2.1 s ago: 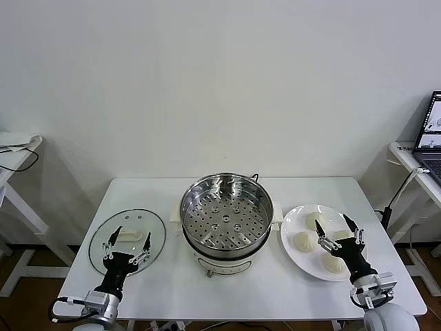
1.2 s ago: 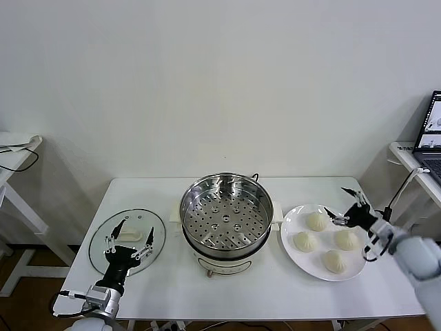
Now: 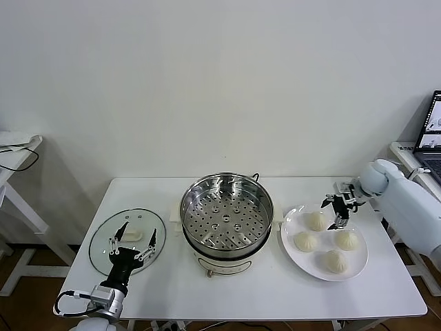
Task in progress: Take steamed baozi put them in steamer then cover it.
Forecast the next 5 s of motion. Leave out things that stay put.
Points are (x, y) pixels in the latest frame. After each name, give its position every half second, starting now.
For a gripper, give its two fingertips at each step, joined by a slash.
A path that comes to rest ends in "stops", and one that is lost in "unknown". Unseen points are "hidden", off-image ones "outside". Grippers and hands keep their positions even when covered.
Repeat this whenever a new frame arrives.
white baozi: (316, 221) (316, 221) (316, 221) (319, 211) (305, 186) (276, 179) (247, 187) (229, 193) (225, 196) stops
robot's left gripper: (126, 222)/(155, 229) (127, 222)/(156, 229) (127, 222)/(156, 229) (128, 222)/(157, 230) (127, 224)/(157, 232) (121, 224)/(151, 232) (117, 225)/(146, 233) (117, 226)/(147, 234) (117, 226)/(147, 234) (119, 226)/(148, 235) (125, 225)/(155, 234)
robot's right gripper: (324, 208)/(330, 229) (319, 210)/(325, 231) (318, 213)/(323, 229) (321, 201)/(329, 218) (297, 170)/(314, 185) (253, 171)/(275, 178) (229, 186)/(250, 188) (221, 191)/(241, 193) (217, 193)/(241, 197) (240, 173)/(265, 183) (299, 191)/(318, 213)

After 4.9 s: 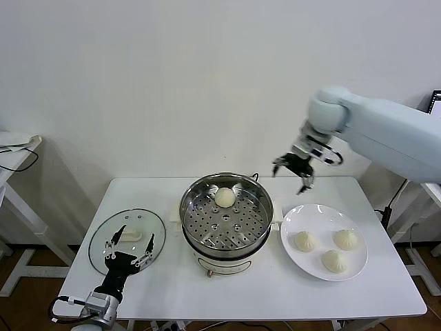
white baozi: (305, 241) (305, 241) (305, 241) (305, 241) (305, 241) (306, 241) (316, 228) (307, 204) (258, 193) (218, 199) (204, 212)
robot's left gripper: (124, 225)/(153, 234) (129, 226)/(158, 234) (130, 226)/(158, 235) (131, 228)/(160, 236) (132, 228)/(160, 237) (134, 227)/(162, 236) (132, 226)/(161, 235) (133, 223)/(162, 232) (126, 221)/(156, 231) (117, 220)/(148, 229) (114, 221)/(145, 229)
robot's right gripper: (291, 184)/(312, 203) (313, 214)/(326, 237) (313, 226)/(322, 249) (307, 228)/(315, 251) (306, 231)/(313, 252) (308, 231)/(314, 250) (319, 215)/(325, 236) (302, 190)/(308, 213) (253, 181)/(259, 204) (217, 189)/(223, 210) (208, 202)/(213, 221)

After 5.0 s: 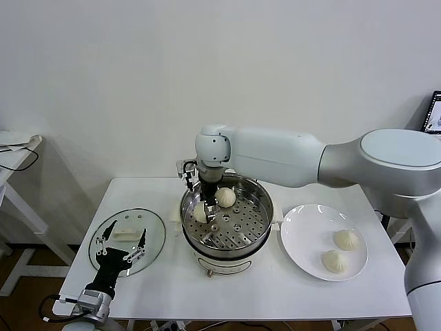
white baozi: (334, 261) (334, 261) (334, 261) (334, 261) (334, 261) (334, 261) (334, 261) (334, 258) (322, 240) (290, 207) (261, 184)
robot's left gripper: (114, 221)/(145, 229) (114, 222)/(144, 230) (118, 223)/(149, 232) (123, 224)/(153, 233) stops
robot's right gripper: (208, 202)/(213, 221) (210, 198)/(215, 221) (260, 186)/(268, 211) (317, 212)/(328, 237) (332, 236)/(344, 260) (334, 247)/(346, 271) (334, 250)/(346, 273) (336, 251)/(345, 270) (327, 221)/(336, 240) (294, 174)/(309, 191) (246, 180)/(270, 190)

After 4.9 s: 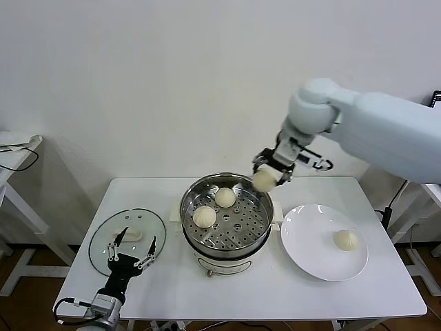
white baozi: (265, 180) (249, 201) (233, 222) (222, 235) stops
white baozi: (346, 240) (346, 240) (346, 240) (346, 240) (346, 240) (346, 240) (346, 240) (346, 240) (346, 240) (345, 238) (342, 229)
robot's right gripper: (254, 176)/(276, 187) (232, 204)/(255, 208) (220, 226)/(243, 226) (213, 235)/(237, 234) (220, 223)/(248, 226) (288, 198)/(311, 218) (338, 210)/(354, 233) (350, 220)/(361, 244) (349, 225)/(358, 248) (346, 229)/(355, 251) (346, 232)/(353, 250)

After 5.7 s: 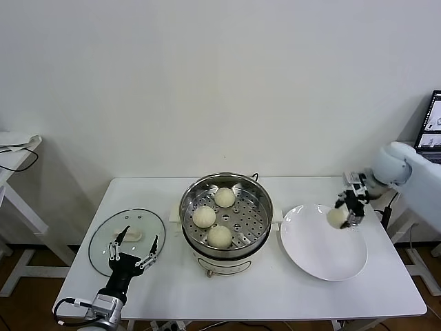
white baozi: (338, 217) (294, 197) (264, 200) (243, 209) (241, 216) stops
robot's left gripper: (127, 226)/(156, 236) (125, 224)/(155, 233) (121, 224)/(151, 233) (118, 223)/(148, 232) (118, 223)/(148, 232) (117, 224)/(147, 233) (119, 219)/(149, 228) (119, 214)/(149, 222) (113, 209)/(144, 215) (102, 212)/(133, 221) (108, 223)/(126, 238)
robot's right gripper: (337, 206)/(342, 225) (295, 184)/(300, 204) (258, 189)/(265, 209) (245, 199)/(252, 218) (243, 205)/(250, 223) (244, 197)/(253, 220) (260, 176)/(264, 201) (283, 133)/(269, 157) (322, 154)/(295, 163) (348, 203)/(319, 202) (354, 213)/(324, 208)

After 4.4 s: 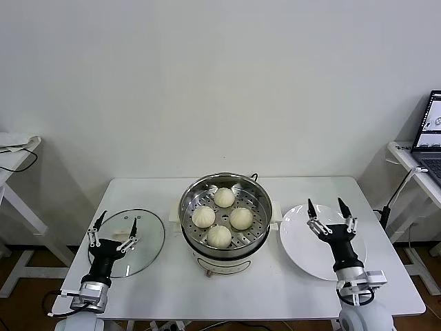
glass lid with cream handle: (127, 243) (127, 243) (127, 243) (127, 243) (127, 243) (127, 242) (116, 235) (100, 222) (125, 208) (173, 203) (203, 203)
robot's left gripper: (105, 211)/(136, 218) (105, 221)/(126, 235) (116, 228)/(125, 244) (119, 221)/(125, 236) (122, 213)/(128, 228) (126, 217)/(128, 224) (122, 214)/(123, 216) (94, 197)/(95, 199) (118, 179)/(120, 181) (171, 174)/(172, 177) (206, 176)/(207, 179)
robot's right gripper: (344, 200)/(314, 200) (354, 211)/(324, 208) (355, 216)/(325, 211) (351, 218)/(321, 214) (350, 220)/(320, 216) (346, 221)/(316, 218) (347, 220)/(317, 216) (349, 217)/(319, 213) (355, 218)/(324, 214) (368, 224)/(336, 218) (375, 229)/(342, 222)

